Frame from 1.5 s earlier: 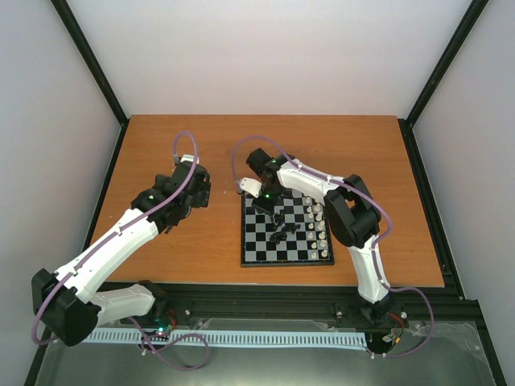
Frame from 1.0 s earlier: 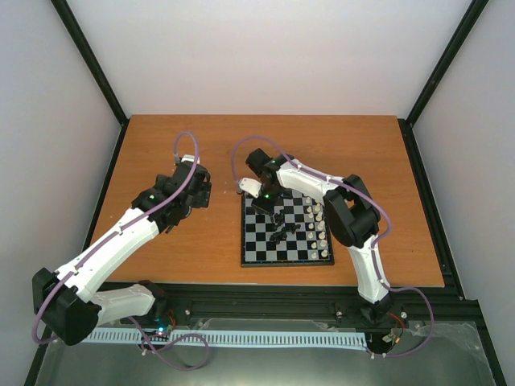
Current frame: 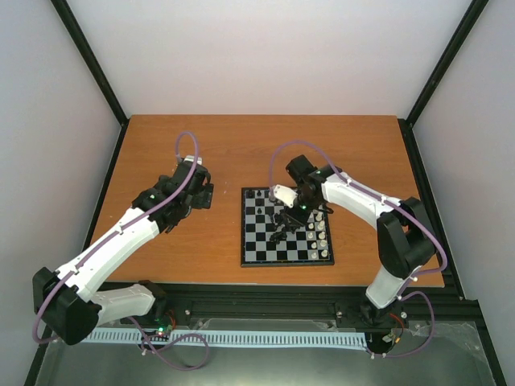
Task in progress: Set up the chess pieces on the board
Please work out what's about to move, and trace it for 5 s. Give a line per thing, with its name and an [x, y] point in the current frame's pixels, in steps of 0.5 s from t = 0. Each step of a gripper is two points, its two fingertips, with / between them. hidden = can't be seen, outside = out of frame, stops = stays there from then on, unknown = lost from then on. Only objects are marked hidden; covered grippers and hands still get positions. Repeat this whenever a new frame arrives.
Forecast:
black chess bishop: [286, 228] hidden hidden hidden hidden hidden hidden [252, 211] stops
right gripper: [284, 220]/[290, 224] [282, 226]/[288, 228] [280, 231]/[286, 233] [282, 233]/[287, 235] [285, 235]/[289, 237] [273, 226]/[277, 229] [260, 218]/[265, 220] [249, 211]/[254, 212] [249, 210]/[254, 212] [248, 209]/[253, 212] [253, 209]/[258, 211]

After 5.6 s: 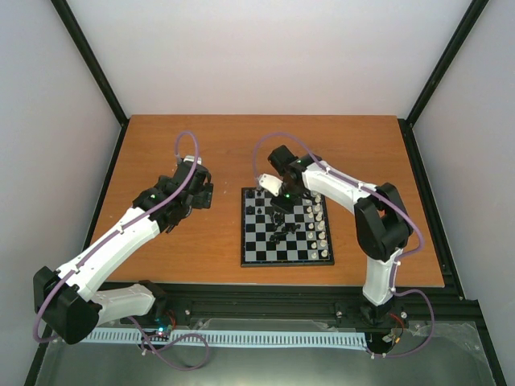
black chess pawn: [272, 218] [272, 218] [272, 218] [268, 216] [264, 214] [260, 217] stops
right gripper: [273, 209]/[278, 211] [270, 214]/[276, 216] [270, 216]/[274, 219] [266, 214]/[270, 217] [262, 213]/[266, 215] [258, 216]/[262, 218] [257, 217]/[262, 220] [257, 217]/[262, 220] [271, 212]/[277, 215] [282, 215]/[288, 219] [281, 225]/[286, 228]

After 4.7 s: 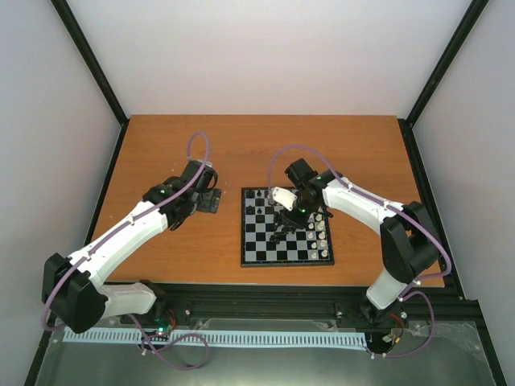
black chess pawn: [283, 230] hidden hidden hidden hidden hidden [260, 224] stops
left gripper: [205, 210]/[214, 211] [205, 210]/[214, 211] [205, 210]/[214, 211] [204, 210]/[213, 211] [193, 204]/[202, 204] stops
right gripper: [282, 222]/[288, 225] [280, 228]/[285, 231] [280, 228]/[284, 230] [278, 218]/[282, 221] [263, 214]/[268, 216] [260, 220]/[264, 223] [258, 223]/[262, 225] [258, 225]/[262, 227] [257, 226]/[263, 228] [260, 223]/[266, 226] [270, 232]/[276, 235]

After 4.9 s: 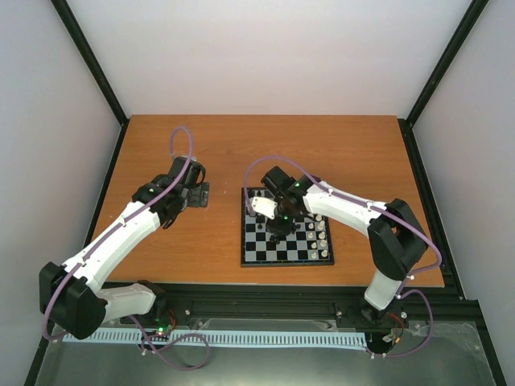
black chess rook: [273, 238] [273, 238] [273, 238] hidden hidden hidden [249, 255] stops
right gripper: [270, 232]/[276, 234] [270, 236]/[276, 238] [270, 238]/[275, 240] [266, 242]/[271, 244] [256, 250]/[261, 251] [249, 256]/[254, 256] [247, 255]/[253, 256] [249, 251]/[255, 253] [269, 236]/[276, 238] [271, 236]/[277, 239] [273, 239]/[278, 241]

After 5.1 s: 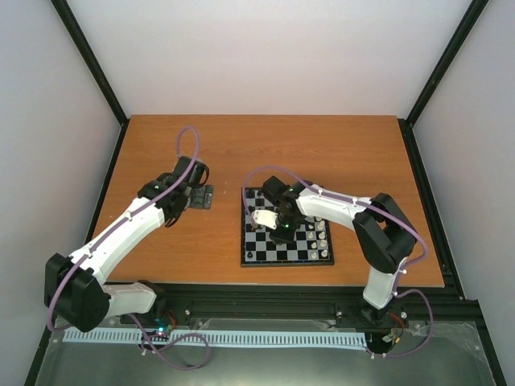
black chess pawn: [278, 240] [278, 240] [278, 240] hidden hidden hidden hidden hidden hidden [261, 236] [261, 236]
right gripper: [273, 240]/[278, 241] [275, 240]/[280, 242] [275, 240]/[280, 242] [268, 240]/[272, 241] [262, 238]/[266, 239] [259, 237]/[263, 238] [258, 236]/[263, 238] [261, 234]/[266, 236] [274, 226]/[280, 228] [288, 217]/[294, 220] [289, 224]/[295, 227]

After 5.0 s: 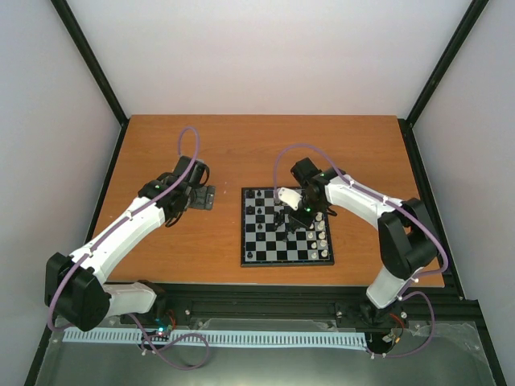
left gripper: [200, 207]/[209, 208] [209, 209]/[217, 210] [267, 227]/[275, 226] [287, 237]/[293, 236] [288, 243]/[294, 245] [287, 246]/[293, 247] [285, 246]/[290, 248] [274, 246]/[280, 245] [272, 245]/[277, 242] [271, 243]/[277, 240] [261, 228]/[268, 224]
right gripper: [289, 224]/[295, 227] [298, 213]/[303, 216] [335, 178]/[337, 181] [330, 181]/[332, 183] [329, 181]/[331, 183] [329, 181]/[331, 183] [328, 182]/[330, 184] [312, 192]/[315, 196] [293, 202]/[298, 211] [286, 208]/[291, 217] [285, 209]/[290, 214]

